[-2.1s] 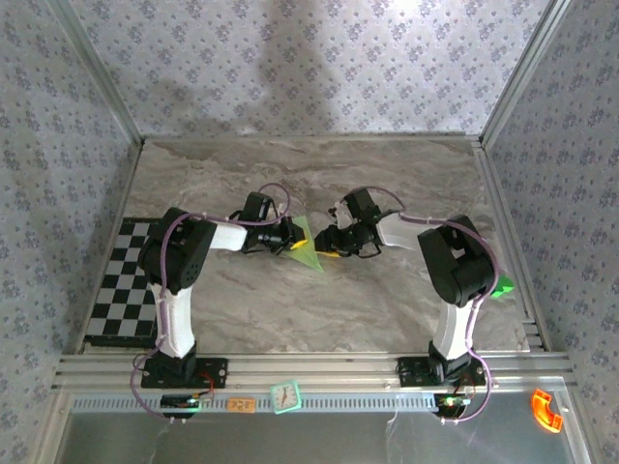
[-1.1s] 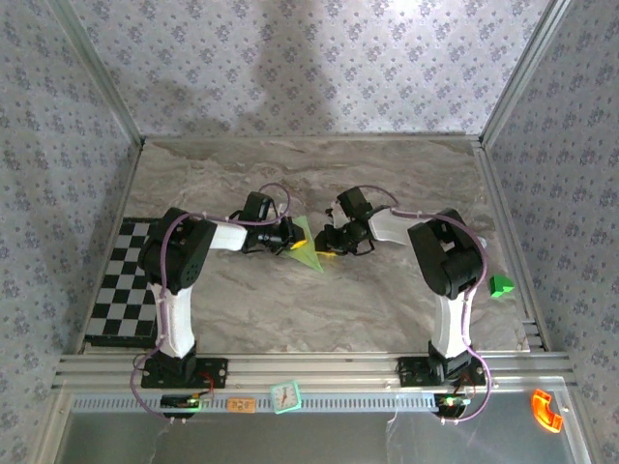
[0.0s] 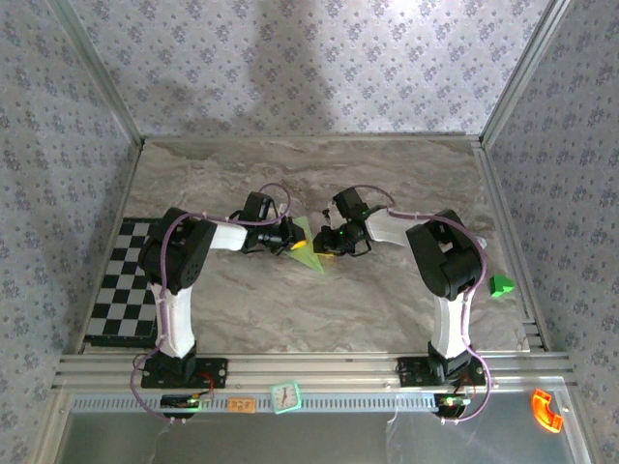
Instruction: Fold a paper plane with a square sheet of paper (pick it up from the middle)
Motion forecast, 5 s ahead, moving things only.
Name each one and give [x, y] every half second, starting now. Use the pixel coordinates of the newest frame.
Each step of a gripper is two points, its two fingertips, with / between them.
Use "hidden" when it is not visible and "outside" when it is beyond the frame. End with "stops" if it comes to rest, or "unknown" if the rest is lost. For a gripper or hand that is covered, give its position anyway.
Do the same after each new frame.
robot's right gripper: [315, 252]/[320, 253] [316, 253]/[321, 254] [316, 253]/[320, 254] [316, 253]/[320, 254] [317, 253]/[322, 254] [317, 255]/[323, 256] [318, 261]/[322, 262] [317, 264]/[320, 265] [317, 267]/[320, 268] [321, 271]/[323, 271] [319, 259]/[323, 259]

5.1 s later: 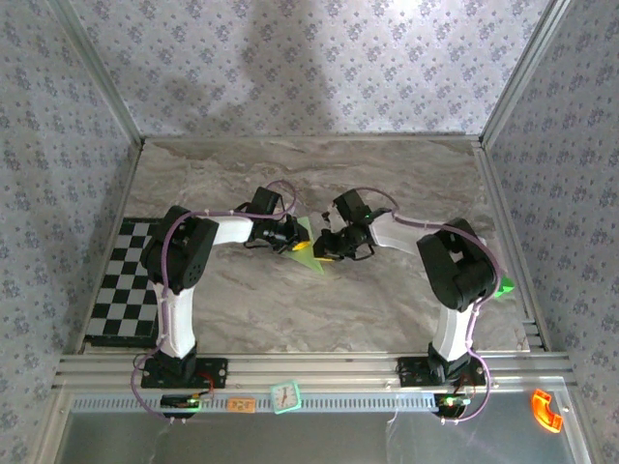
robot's left gripper: [307, 243]/[309, 241] [307, 243]/[308, 243] [306, 244]/[307, 243] [306, 244]/[307, 244] [307, 244]/[307, 243] [302, 237]/[303, 237] [296, 231]/[297, 230] [294, 234]/[296, 233] [293, 233]/[294, 233] [282, 225]/[284, 225] [259, 212]/[263, 209]
robot's right gripper: [315, 257]/[318, 257] [311, 259]/[313, 259] [313, 264]/[315, 264] [325, 278]/[328, 279] [315, 263]/[316, 263] [318, 266]/[319, 266] [318, 266]/[319, 266] [318, 266]/[319, 266] [319, 266]/[320, 266] [319, 266]/[320, 266] [313, 256]/[319, 257]

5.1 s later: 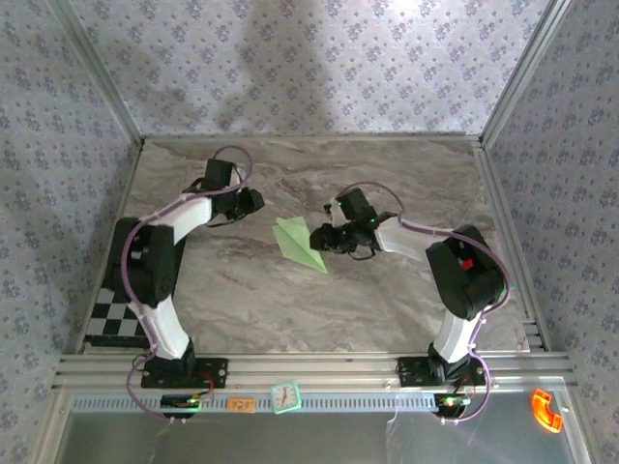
light green folded paper: [298, 243] [298, 243] [298, 243] [302, 212] [300, 203] [304, 201] [302, 201] [287, 204] [264, 210] [263, 215] [270, 217]
robot's left gripper: [255, 208]/[261, 205] [249, 239]/[262, 229] [253, 238]/[266, 227] [280, 225]/[291, 215] [301, 216]/[309, 209] [306, 207]/[309, 203] [306, 210]/[307, 209] [290, 207]/[292, 206] [267, 218]/[269, 218] [269, 227]/[271, 229] [270, 229]/[276, 233]
robot's right gripper: [311, 246]/[319, 247] [312, 235]/[321, 236] [303, 236]/[305, 236] [307, 205]/[307, 205] [306, 196]/[307, 197] [310, 196]/[310, 198] [320, 193]/[324, 201] [351, 196]/[362, 204] [361, 208]/[375, 217] [363, 211]/[377, 220] [364, 213]/[378, 221]

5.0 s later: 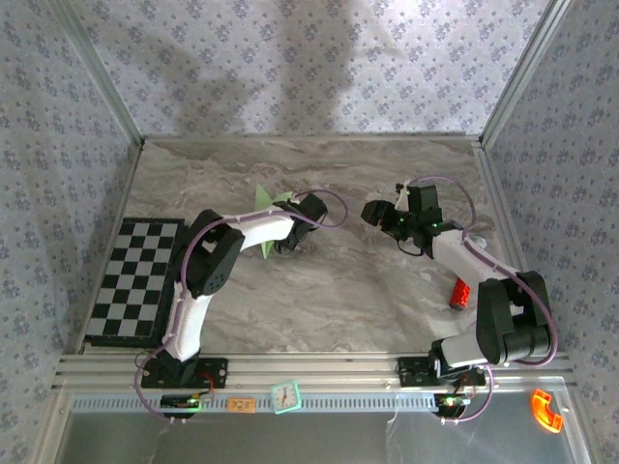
light green folded paper: [270, 217] [275, 217] [280, 218] [280, 218] [280, 219] [282, 222] [289, 224] [293, 223] [304, 228] [313, 232] [315, 225]
robot's left gripper: [270, 229]/[276, 233] [281, 230]/[288, 235] [280, 229]/[293, 236] [243, 223]/[266, 220] [223, 241]/[248, 229] [223, 241]/[247, 229] [229, 240]/[252, 228] [241, 237]/[263, 225] [266, 244]/[280, 236] [297, 245]/[301, 242] [304, 243]/[308, 241]
robot's right gripper: [364, 213]/[378, 221] [363, 213]/[377, 222] [363, 215]/[378, 223] [313, 221]/[332, 225] [284, 220]/[304, 224] [288, 224]/[302, 227] [297, 224]/[303, 226] [305, 228]/[308, 229] [312, 235]/[314, 236] [313, 234]/[316, 235] [315, 229]/[321, 233]

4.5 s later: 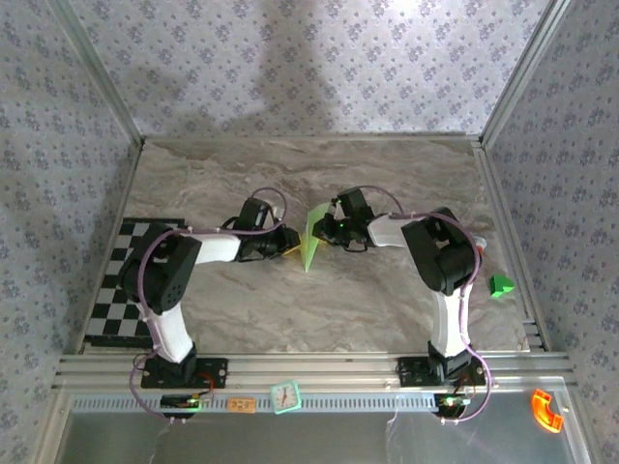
light green folded paper: [313, 232] [315, 225] [319, 227] [324, 226] [326, 229] [327, 231] [326, 231] [328, 235] stops
robot's left gripper: [296, 245]/[300, 242] [304, 243]/[307, 241] [308, 245]/[312, 243] [309, 245]/[315, 242] [304, 240]/[309, 238] [299, 240]/[301, 239] [315, 242]/[317, 241] [316, 247]/[317, 247] stops
robot's right gripper: [313, 234]/[316, 235] [315, 229]/[321, 233] [322, 233]/[330, 238] [329, 235]/[337, 241] [330, 237]/[337, 241] [330, 237]/[336, 241] [330, 237]/[336, 241] [340, 238]/[346, 243] [342, 231]/[349, 238] [341, 238]/[348, 245] [340, 241]/[341, 243]

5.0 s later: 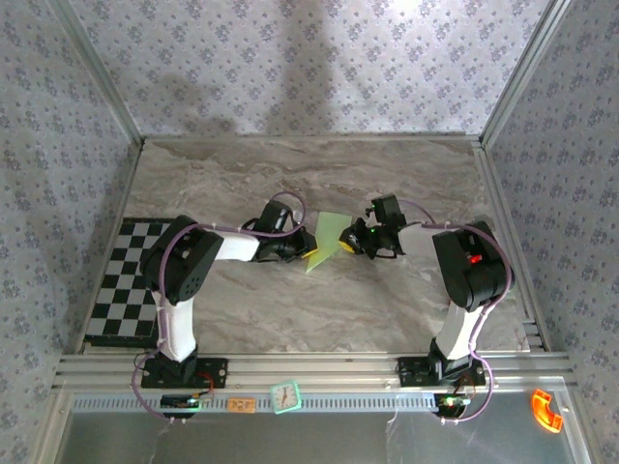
light green folded paper: [328, 236] [331, 232] [333, 230] [334, 230] [334, 231] [335, 236] [337, 239] [339, 241] [341, 244] stops
robot's left gripper: [316, 248]/[317, 247] [309, 238]/[325, 237] [315, 239]/[331, 249] [316, 243]/[326, 252] [318, 246]/[323, 251] [316, 251]/[319, 254] [317, 254]/[317, 254] [326, 253]/[326, 253] [330, 256]/[330, 256] [333, 259]/[333, 259] [333, 261]/[333, 261]
robot's right gripper: [340, 241]/[341, 243] [342, 238]/[343, 238] [342, 236]/[342, 236] [341, 235]/[341, 235] [341, 236]/[342, 238] [347, 220]/[361, 241] [353, 227]/[370, 244] [353, 236]/[370, 247] [349, 245]/[364, 252] stops

